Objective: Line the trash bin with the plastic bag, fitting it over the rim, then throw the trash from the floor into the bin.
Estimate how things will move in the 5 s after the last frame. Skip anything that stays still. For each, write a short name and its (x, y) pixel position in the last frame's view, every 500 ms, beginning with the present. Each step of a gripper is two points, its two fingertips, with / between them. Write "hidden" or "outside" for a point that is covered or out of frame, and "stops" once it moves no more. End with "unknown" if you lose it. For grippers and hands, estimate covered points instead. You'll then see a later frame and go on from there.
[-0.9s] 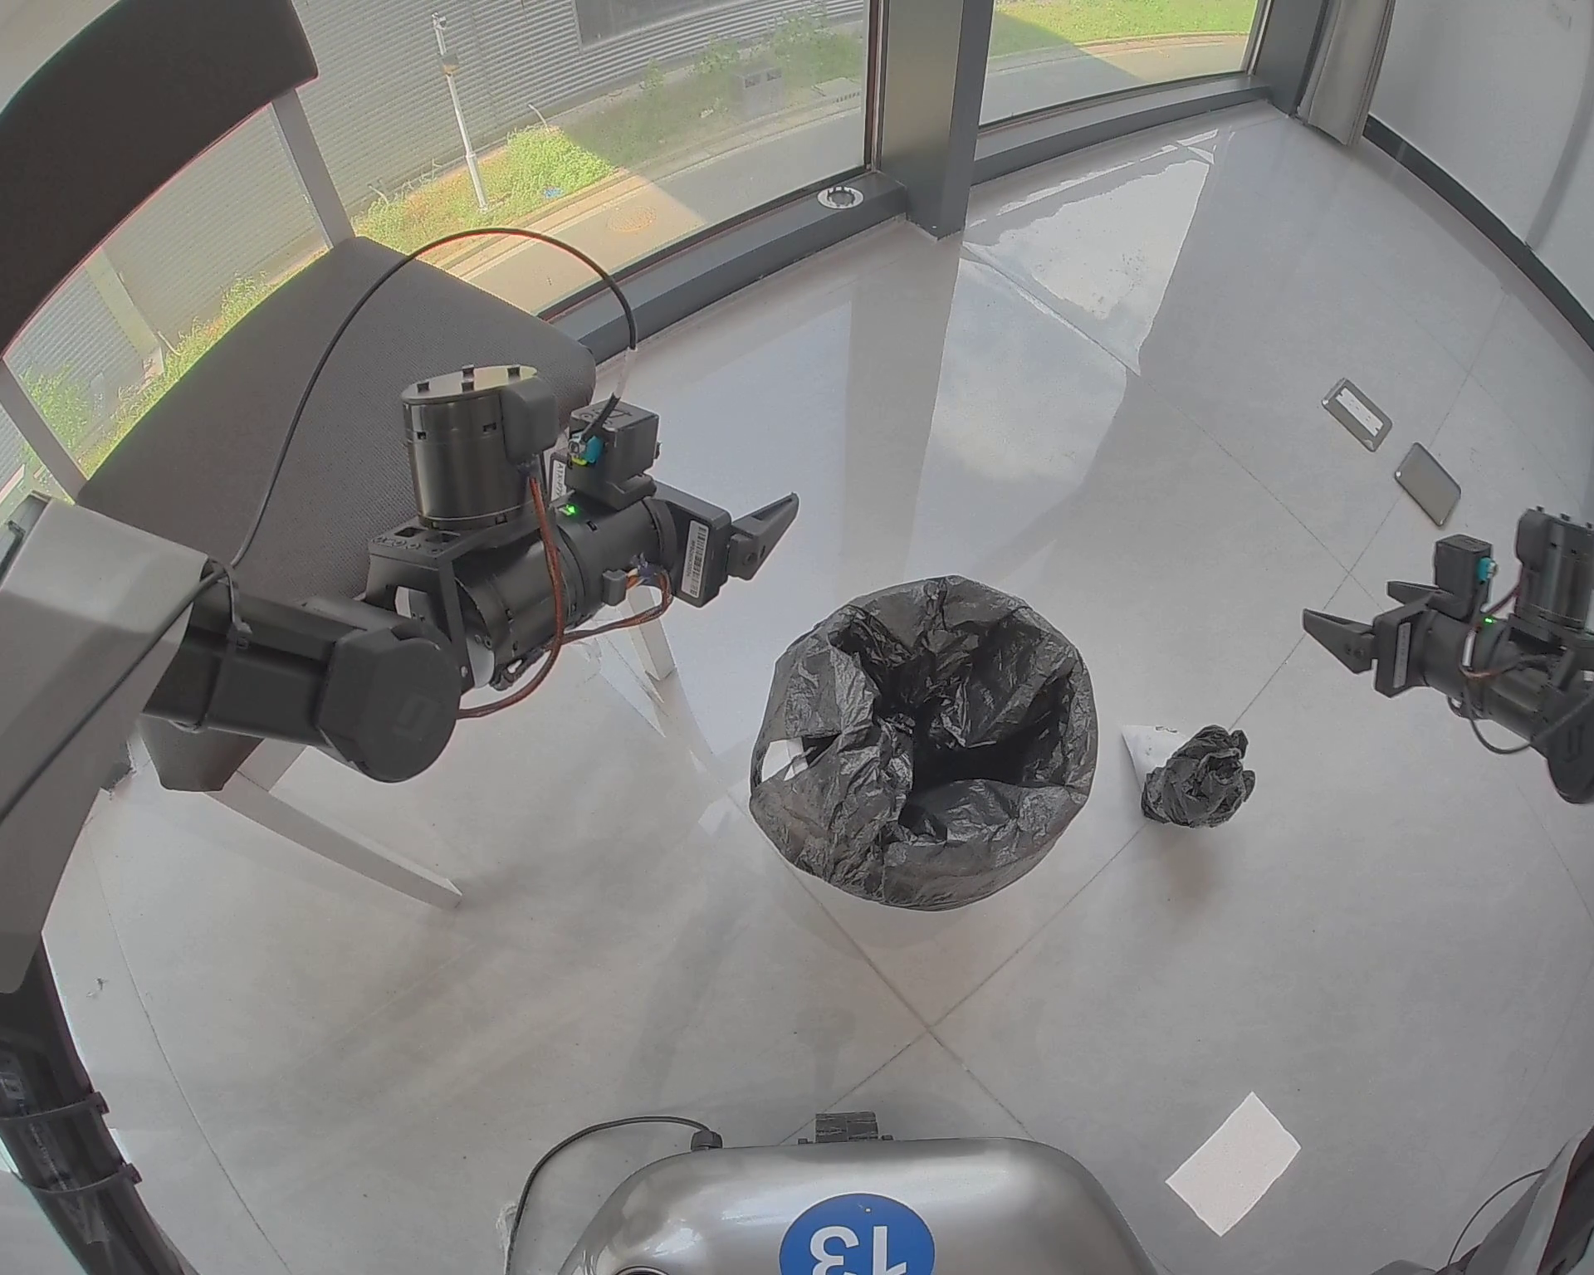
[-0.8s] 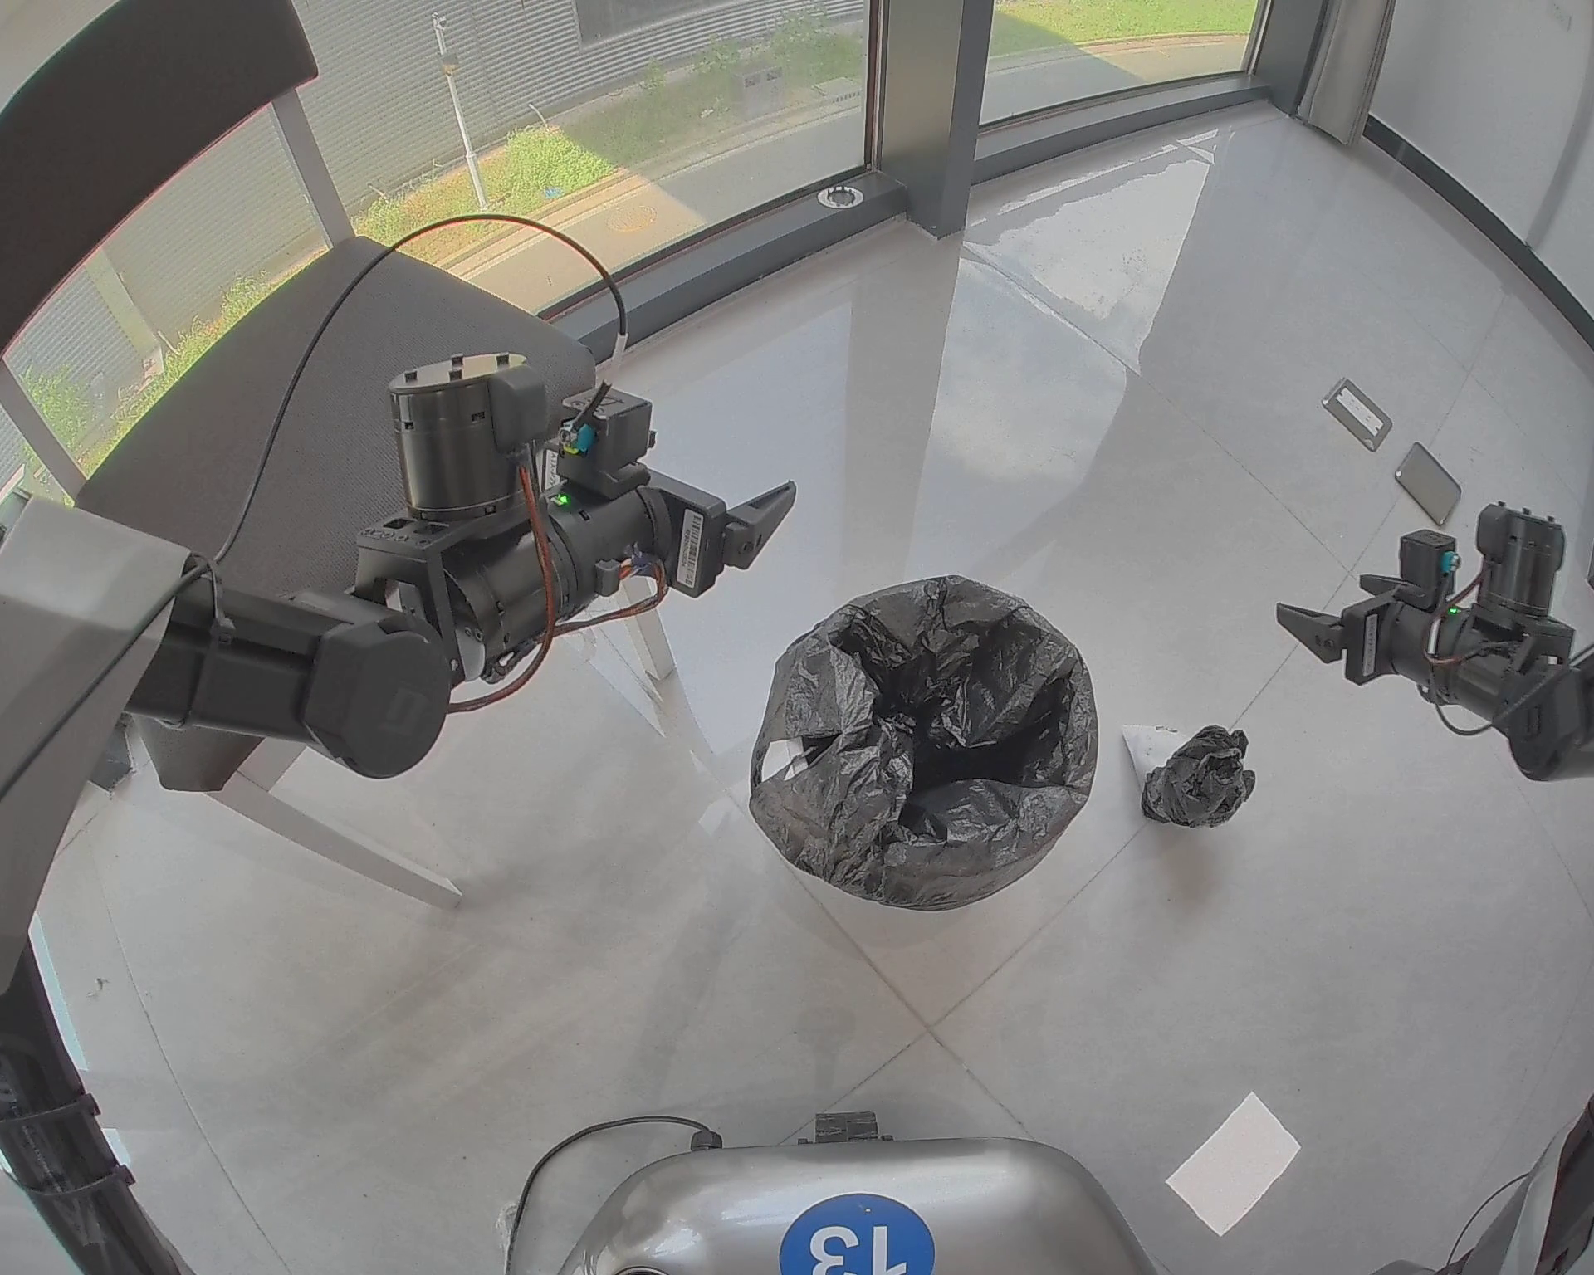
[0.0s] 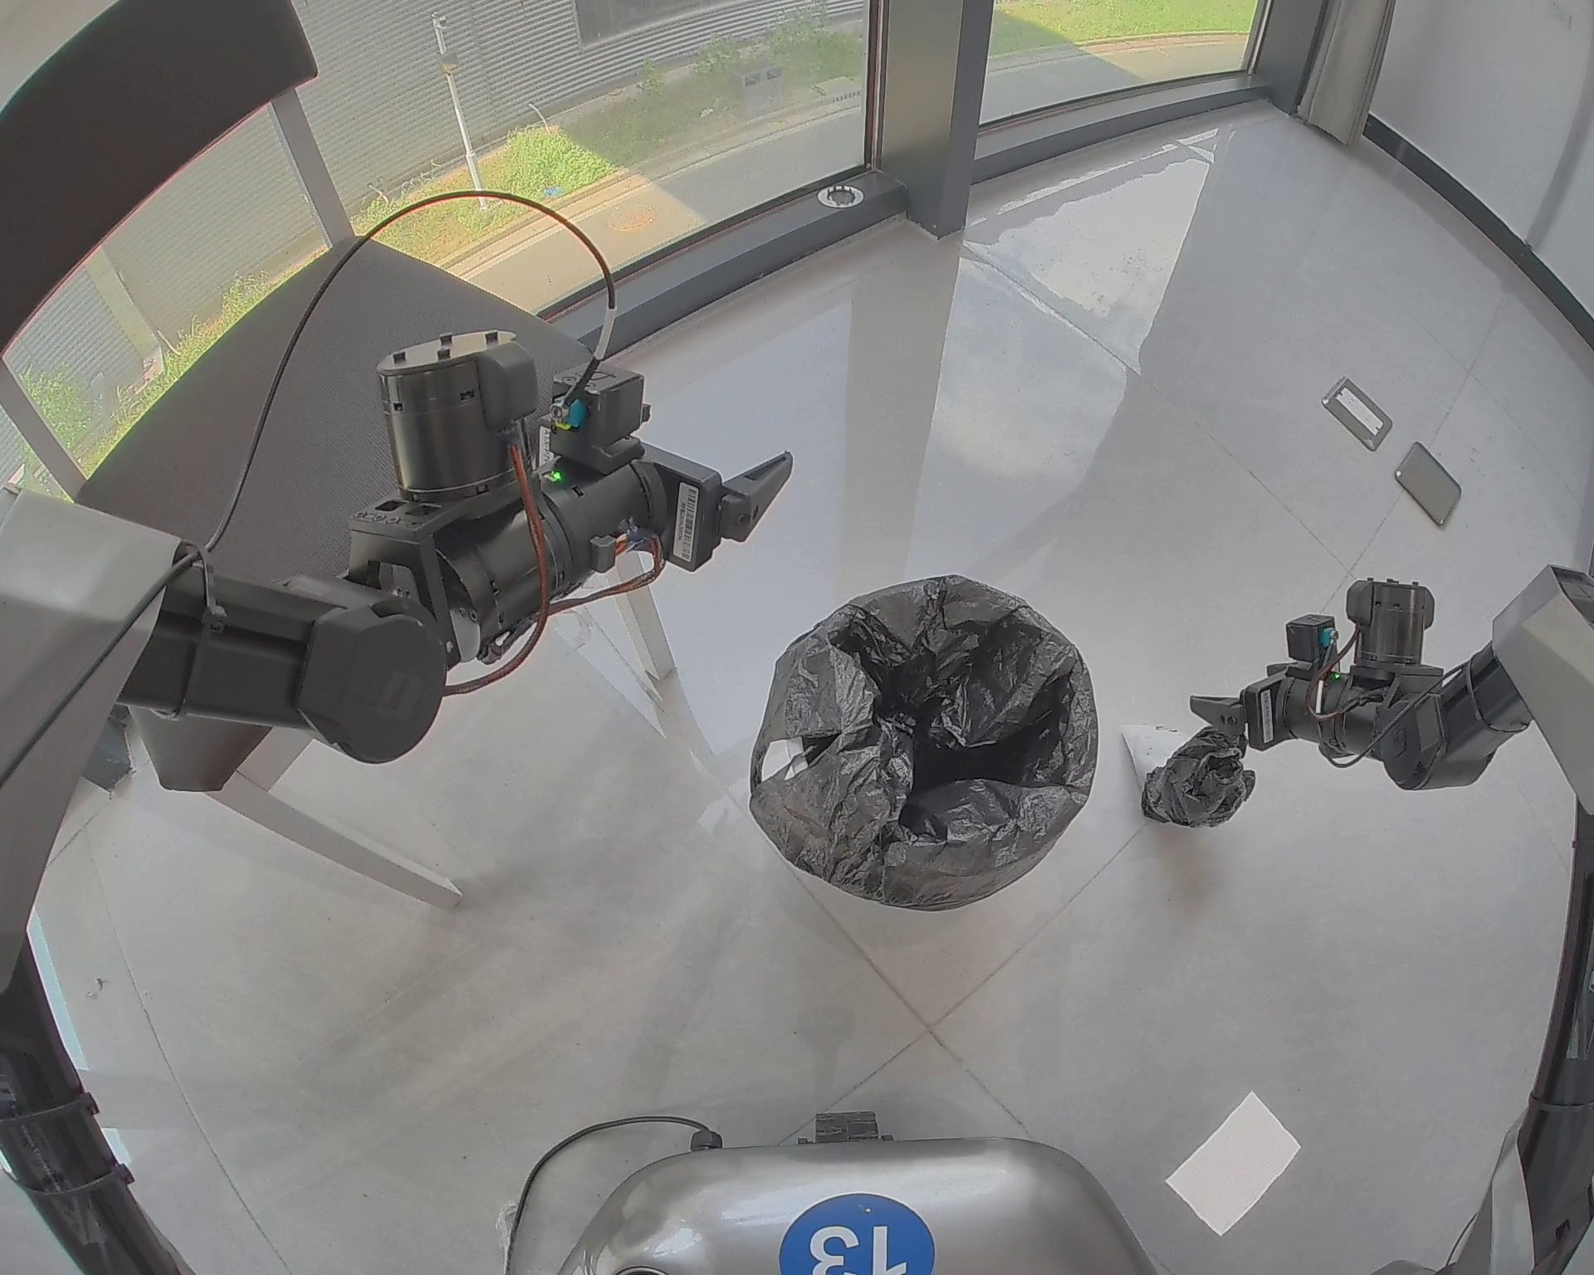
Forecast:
crumpled black and white plastic trash: (1191, 772) (1191, 772) (1188, 775) (1200, 731) (1226, 552) (1103, 620) (1026, 662) (963, 707) (960, 738) stops
robot's left gripper: (653, 415)/(786, 469) (646, 413)/(779, 467) (644, 410)/(777, 463) (643, 434)/(775, 486) (619, 413)/(757, 466) (614, 418)/(754, 473) (596, 399)/(738, 452) (589, 397)/(732, 450) (582, 406)/(724, 459) (575, 431)/(718, 485) (522, 529)/(676, 535)
robot's right gripper: (1198, 701)/(1272, 674) (1181, 749)/(1253, 723) (1184, 773)/(1228, 757) (1224, 734)/(1228, 733) (1259, 475)/(1264, 473) (1137, 591)/(1142, 587) (1026, 657)/(1031, 653) (978, 677)/(989, 667) (914, 697)/(1001, 616) (975, 773)/(1062, 684) (1229, 663)/(1334, 615)

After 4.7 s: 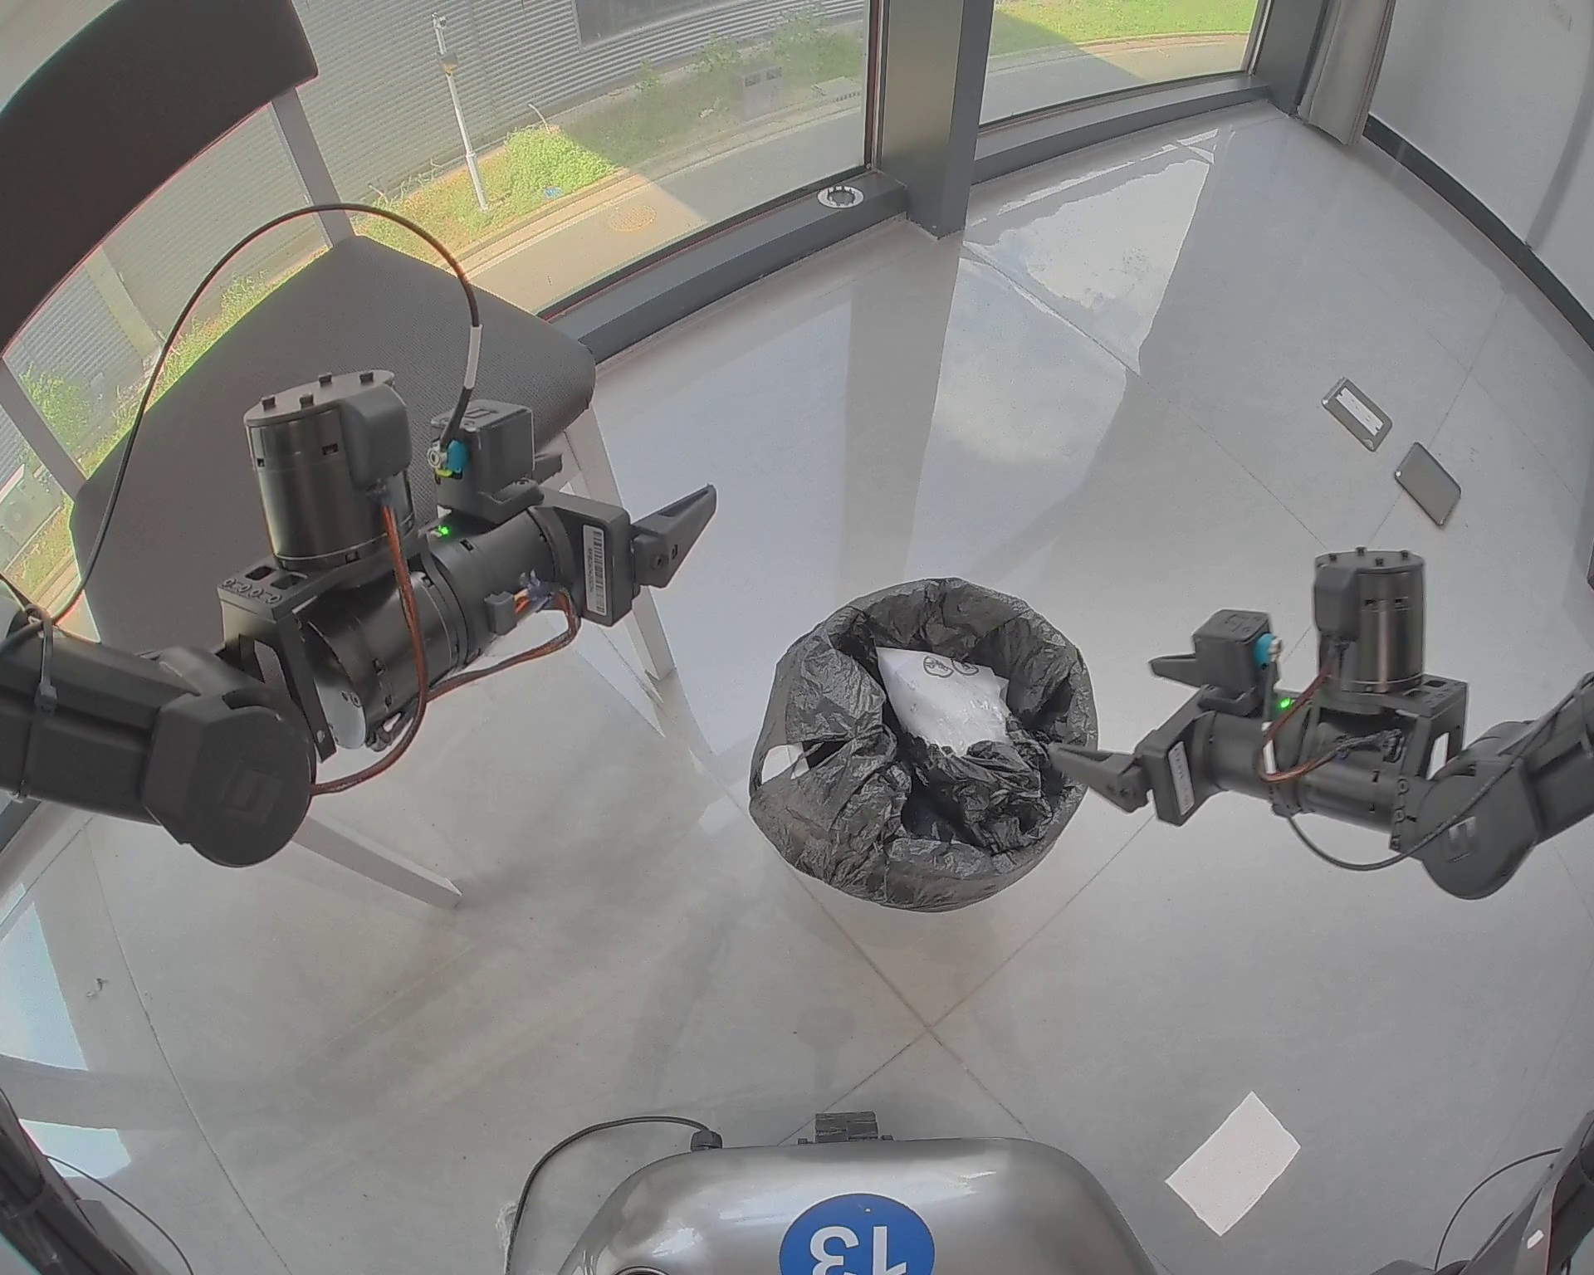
robot's left gripper: (563, 467)/(709, 506) (456, 461)/(619, 449) (62, 435)/(201, 400) outside outside outside/(81, 1070) (80, 1067)/(198, 1131) stops
robot's right gripper: (1058, 746)/(1155, 668) (1354, 645)/(1457, 608) (1592, 791)/outside outside outside (1565, 1014)/outside (1549, 1023)/outside (1537, 1035)/outside (1552, 1020)/outside (1486, 1094)/(1569, 1014) (1505, 1067)/(1587, 1010)

